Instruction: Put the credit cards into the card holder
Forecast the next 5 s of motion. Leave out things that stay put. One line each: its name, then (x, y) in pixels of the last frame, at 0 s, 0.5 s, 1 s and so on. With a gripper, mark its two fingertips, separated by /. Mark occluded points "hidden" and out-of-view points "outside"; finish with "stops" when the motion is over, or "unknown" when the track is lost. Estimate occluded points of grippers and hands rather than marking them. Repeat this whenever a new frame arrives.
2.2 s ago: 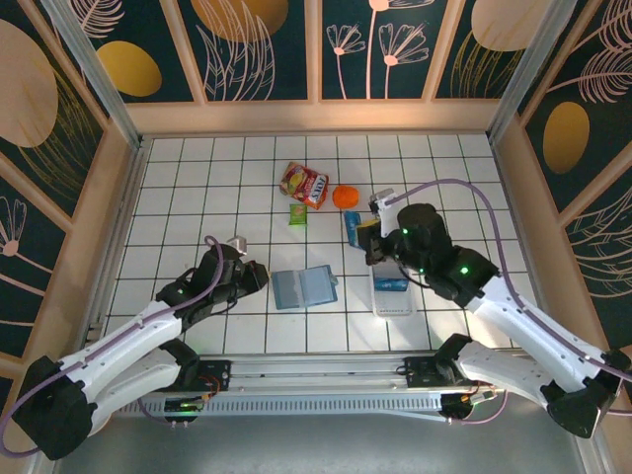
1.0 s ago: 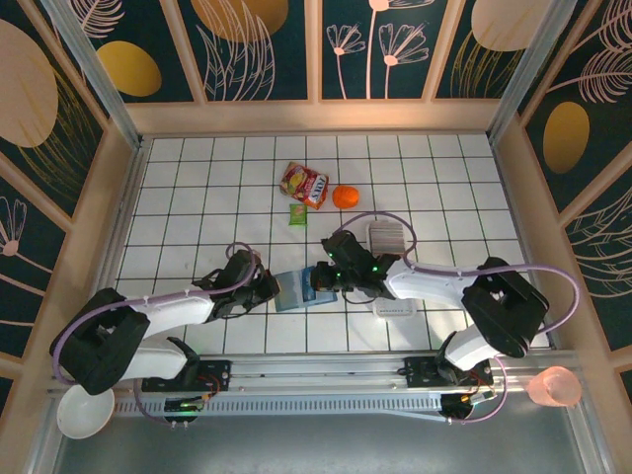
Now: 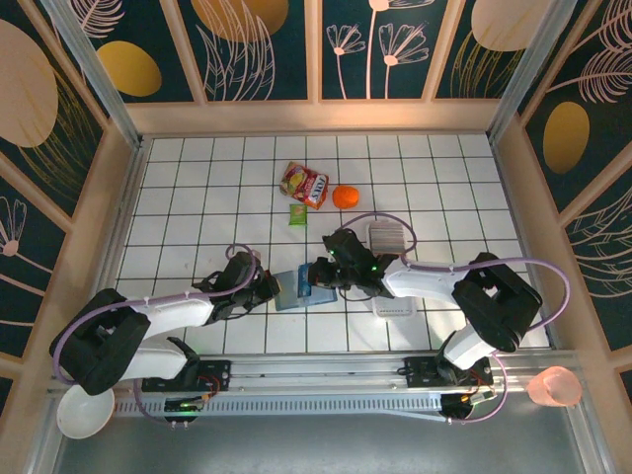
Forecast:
blue credit card: (306, 279) (310, 279) (309, 281) (307, 284) (306, 288) (301, 290) (299, 291) (297, 292) stops
robot's right gripper: (309, 277)/(309, 277) (316, 278)/(316, 278) (314, 280)/(314, 280) (311, 281)/(311, 281) (311, 286)/(311, 286) (308, 287)/(308, 287) (306, 289)/(306, 289) (301, 289)/(301, 289) (300, 289)/(300, 289) (300, 289)/(300, 289) (295, 289)/(298, 291)

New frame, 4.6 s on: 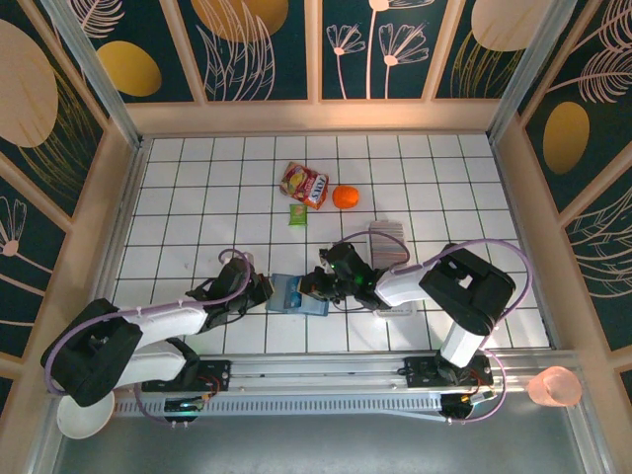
robot's left gripper: (268, 288)/(269, 288) (268, 288)/(269, 288) (268, 290)/(270, 290) (270, 291)/(271, 290) (271, 298)/(272, 297) (268, 301)/(272, 300) stops
robot's right gripper: (300, 289)/(300, 289) (293, 289)/(298, 291) (294, 287)/(302, 289) (290, 291)/(296, 291) (290, 290)/(299, 290) (293, 287)/(304, 287) (315, 295)/(329, 295) (315, 300)/(330, 300) (312, 296)/(328, 295) (309, 298)/(326, 297) (297, 298)/(314, 298)

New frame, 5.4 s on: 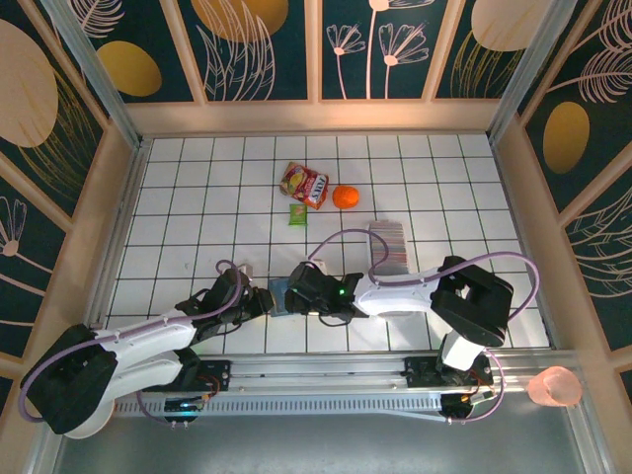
robot's left gripper: (267, 302)/(272, 300) (267, 301)/(270, 300) (260, 296)/(263, 294) (221, 280)/(225, 276) (220, 270)/(232, 261) (258, 269)/(271, 263) (254, 279)/(267, 274) (255, 286)/(266, 281) stops
robot's right gripper: (292, 301)/(307, 301) (284, 298)/(298, 298) (275, 297)/(288, 297) (250, 286)/(262, 287) (271, 220)/(281, 217) (347, 239)/(355, 211) (385, 288)/(381, 252) (385, 284)/(379, 249) (389, 285)/(382, 252) (390, 281)/(385, 259) (391, 279)/(387, 264)

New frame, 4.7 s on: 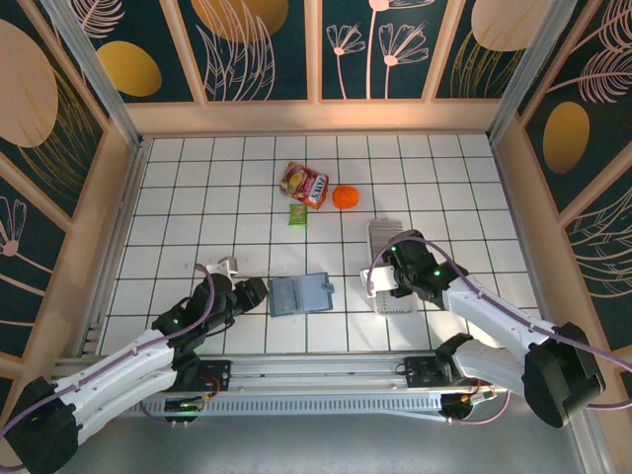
blue credit card: hidden hidden hidden hidden hidden (343, 238) (327, 257) (308, 281) (303, 287) stops
robot's left gripper: (258, 287)/(265, 284) (258, 288)/(265, 285) (259, 289)/(265, 286) (261, 289)/(265, 286) (261, 286)/(265, 284) (258, 285)/(262, 282) (265, 289)/(269, 287) (269, 292)/(271, 291) stops
robot's right gripper: (390, 279)/(386, 259) (391, 278)/(388, 266) (391, 276)/(389, 268) (392, 275)/(391, 271) (390, 282)/(390, 282) (359, 233)/(359, 233) (315, 283)/(315, 283) (308, 280)/(308, 280) (305, 281)/(305, 281) (305, 284)/(305, 284) (307, 287)/(307, 287)

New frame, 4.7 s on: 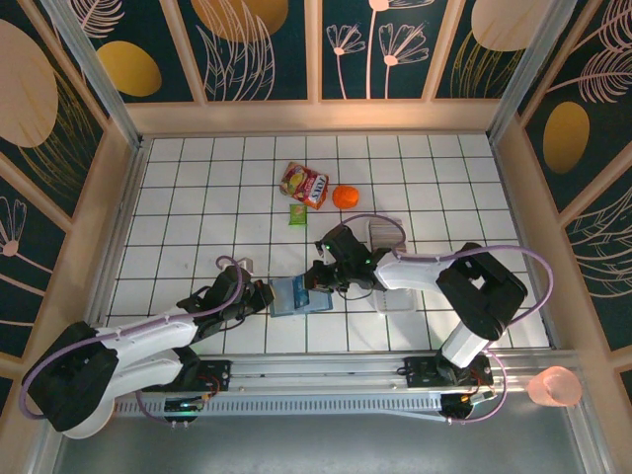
blue credit card: (301, 290) (301, 292) (299, 293) (296, 293) (293, 293) (291, 294) (288, 295) (286, 295) stops
robot's right gripper: (305, 286)/(305, 286) (307, 288)/(307, 288) (303, 287)/(303, 287) (301, 288)/(301, 288) (298, 288)/(298, 288) (294, 291)/(301, 292) (293, 292)/(297, 293) (292, 292)/(296, 293) (291, 287)/(295, 288) (288, 289)/(293, 291) (291, 287)/(301, 290)

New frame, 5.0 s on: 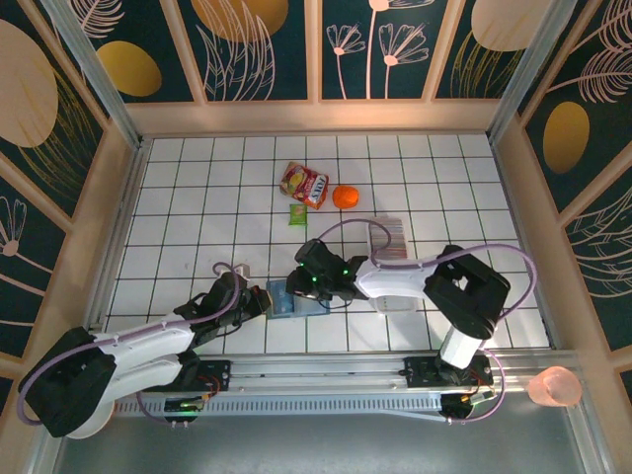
robot's right gripper: (291, 288)/(301, 290) (300, 289)/(312, 290) (317, 305)/(329, 307) (312, 305)/(323, 307) (311, 305)/(321, 307) (307, 303)/(318, 305) (296, 300)/(307, 302) (278, 296)/(288, 298) (282, 249)/(292, 245) (371, 246)/(379, 209) (394, 288)/(389, 254)

